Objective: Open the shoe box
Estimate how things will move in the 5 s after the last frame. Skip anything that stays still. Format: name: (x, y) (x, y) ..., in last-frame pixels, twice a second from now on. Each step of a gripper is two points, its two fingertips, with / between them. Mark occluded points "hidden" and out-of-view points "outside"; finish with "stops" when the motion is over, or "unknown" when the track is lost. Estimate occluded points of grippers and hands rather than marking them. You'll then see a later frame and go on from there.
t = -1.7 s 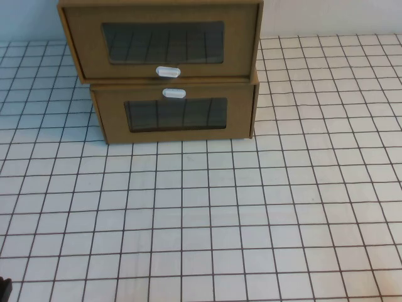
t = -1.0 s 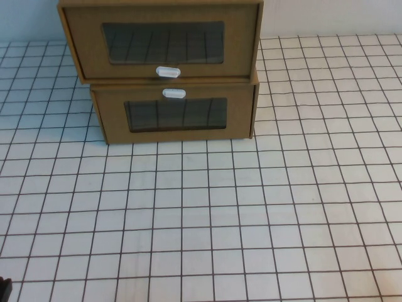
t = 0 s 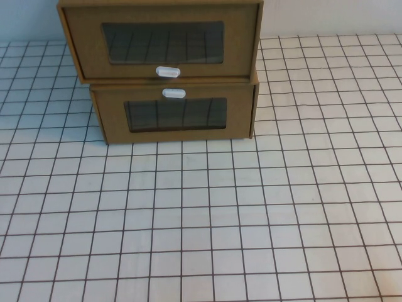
right gripper: outside outside outside outside outside outside outside (340, 167)/(342, 181) (200, 123)/(196, 148) (190, 106)/(187, 129) (180, 90)/(178, 111)

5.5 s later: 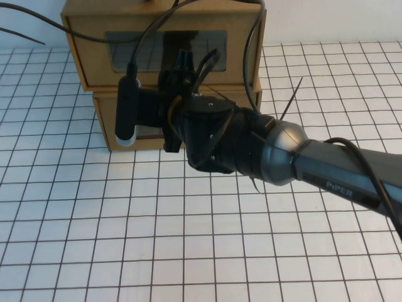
brown cardboard shoe box with window: (164, 45) (164, 45) (164, 45) (167, 45) (183, 45) (191, 47) (186, 49) (186, 55) (187, 61) (191, 76) (195, 92)
right gripper: (171, 73)/(168, 92) (171, 73)/(169, 86) (171, 74)/(170, 83) (174, 74)/(173, 83) (189, 76)/(188, 85) (198, 75)/(196, 84) (192, 79)/(190, 88) (192, 92)/(190, 101) (194, 106)/(192, 115) (197, 139)/(195, 148) (205, 171)/(202, 183)

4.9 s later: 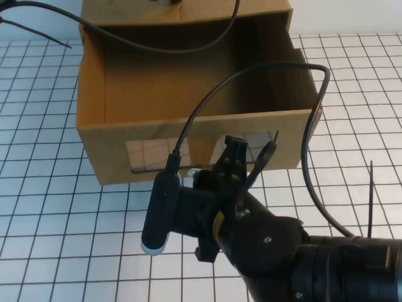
left gripper: (155, 0)/(175, 2) (154, 0)/(174, 1) outside outside outside outside (4, 239)/(14, 243) (11, 244)/(20, 248) stops
right gripper: (203, 171)/(200, 181) (235, 166)/(227, 186) (307, 137)/(300, 161) (391, 91)/(396, 108) outside outside outside outside outside outside outside

